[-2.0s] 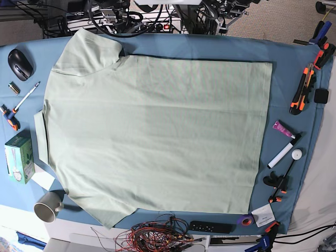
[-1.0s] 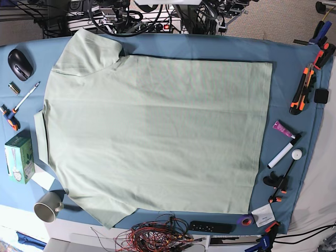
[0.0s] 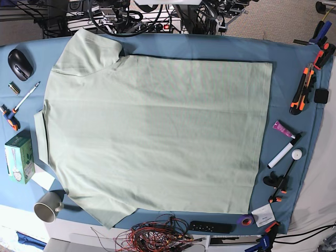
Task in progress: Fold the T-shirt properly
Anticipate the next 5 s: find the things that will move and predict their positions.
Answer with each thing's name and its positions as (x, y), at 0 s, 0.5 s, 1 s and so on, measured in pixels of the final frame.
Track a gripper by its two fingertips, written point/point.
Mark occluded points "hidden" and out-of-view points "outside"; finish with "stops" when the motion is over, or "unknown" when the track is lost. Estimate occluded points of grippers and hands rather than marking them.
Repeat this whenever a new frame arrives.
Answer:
robot's left gripper: (217, 14)/(216, 14) (217, 14)/(216, 14) (217, 10)/(217, 10) outside outside outside (211, 2)/(211, 2) (215, 8)/(214, 8) (215, 12)/(215, 12) (215, 15)/(215, 15) (215, 18)/(215, 18)
robot's right gripper: (130, 28)/(130, 28) (130, 28)/(129, 28) (128, 30)/(128, 30) (111, 12)/(110, 12) (94, 8)/(94, 9) (71, 26)/(71, 26) (71, 42)/(71, 42) (72, 39)/(71, 39) (50, 39)/(49, 38) (46, 44)/(43, 40) (49, 44)/(46, 40)

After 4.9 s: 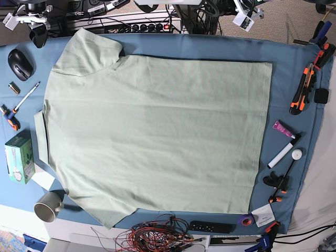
robot's left gripper: (215, 16)/(215, 15) (217, 19)/(213, 16) (218, 20)/(212, 17) (218, 24)/(212, 20) (217, 27)/(212, 23) (216, 27)/(210, 23) (215, 38)/(207, 31) (223, 43)/(214, 36) (258, 65)/(248, 60) (272, 69)/(263, 68) (287, 72)/(280, 73)
robot's right gripper: (46, 45)/(42, 41) (65, 49)/(61, 46) (68, 50)/(64, 47) (72, 48)/(68, 44) (77, 48)/(74, 44) (90, 48)/(89, 48) stops

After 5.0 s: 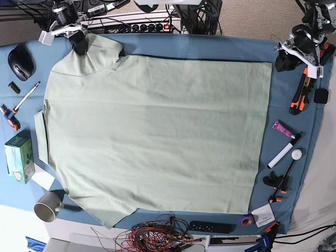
light green T-shirt: (149, 131) (149, 131) (149, 131) (149, 131) (149, 131) (149, 131) (149, 131) (149, 131) (149, 127) (148, 115) (147, 110)
robot's left gripper: (287, 72)/(280, 73) (277, 73)/(269, 73) (269, 72)/(261, 72) (260, 76)/(258, 76) (261, 76)/(260, 76) (261, 76)/(260, 76) (261, 76)/(260, 75) (261, 72)/(260, 72) (258, 63)/(257, 63) (256, 52)/(255, 52) (254, 41)/(253, 41)
robot's right gripper: (89, 48)/(89, 48) (89, 48)/(89, 48) (89, 48)/(89, 48) (89, 48)/(89, 48) (89, 48)/(89, 48) (89, 48)/(89, 48) (88, 49)/(88, 49) (88, 49)/(88, 48) (90, 39)/(90, 39) (78, 24)/(77, 24) (77, 20)/(76, 20)

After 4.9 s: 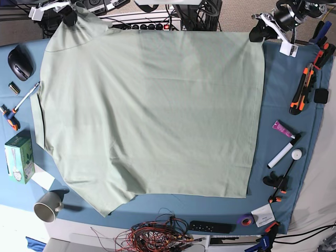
light green T-shirt: (147, 111) (148, 108) (148, 106) (147, 104) (146, 101) (146, 101) (146, 103) (146, 108) (146, 117) (145, 124) (145, 126)
robot's left gripper: (254, 43)/(253, 43) (261, 40)/(260, 40) (261, 39)/(260, 39) (259, 33)/(258, 33) (256, 30)/(255, 30) (254, 27)/(253, 27) (250, 34)/(249, 34) (246, 55)/(245, 55) (239, 82)/(238, 82) (249, 100)/(248, 100) (251, 108)/(250, 108)
robot's right gripper: (77, 21)/(76, 21) (77, 18)/(77, 18) (79, 14)/(79, 13) (81, 9)/(80, 9) (81, 4)/(81, 4) (81, 5)/(81, 5) (79, 19)/(78, 19) (75, 55)/(75, 55) (70, 82)/(69, 82) (79, 98)/(78, 98) (69, 99)/(68, 99)

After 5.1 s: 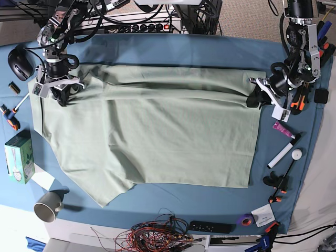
light green T-shirt: (145, 126) (145, 126) (145, 126) (145, 126) (145, 126) (145, 126) (145, 126) (156, 116) (160, 107) (159, 104) (159, 103)
robot's left gripper: (251, 109)/(250, 109) (259, 112)/(246, 109) (284, 111)/(272, 110) (282, 102)/(271, 100) (287, 101)/(275, 99) (276, 90)/(267, 90) (256, 80)/(255, 80) (284, 72)/(283, 72) (284, 63)/(283, 64) (284, 60)/(281, 60) (303, 64)/(295, 63)
robot's right gripper: (68, 99)/(67, 99) (77, 102)/(64, 98) (43, 73)/(35, 65) (50, 70)/(45, 61) (60, 75)/(59, 75) (60, 76)/(60, 75) (63, 77)/(62, 76) (65, 66)/(65, 66) (64, 43)/(64, 42) (62, 43)/(62, 43) (36, 41)/(27, 35)

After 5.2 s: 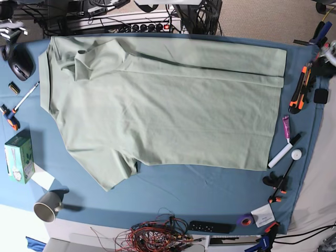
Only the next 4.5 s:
robot's left gripper: (323, 81)/(314, 79) outside (304, 189)/(293, 185) (276, 157)/(268, 158) (268, 161)/(260, 163) (258, 170)/(258, 170) (256, 178)/(256, 178) (257, 178)/(257, 178) (257, 176)/(256, 176) (265, 160)/(264, 160)
robot's right gripper: (13, 58)/outside (44, 104)/(25, 104) (65, 149)/(50, 148) (86, 183)/(74, 180) (88, 179)/(76, 176) (85, 167)/(73, 164) (64, 157)/(51, 153) (85, 153)/(73, 149) (85, 151)/(84, 151) (80, 158)/(80, 158)

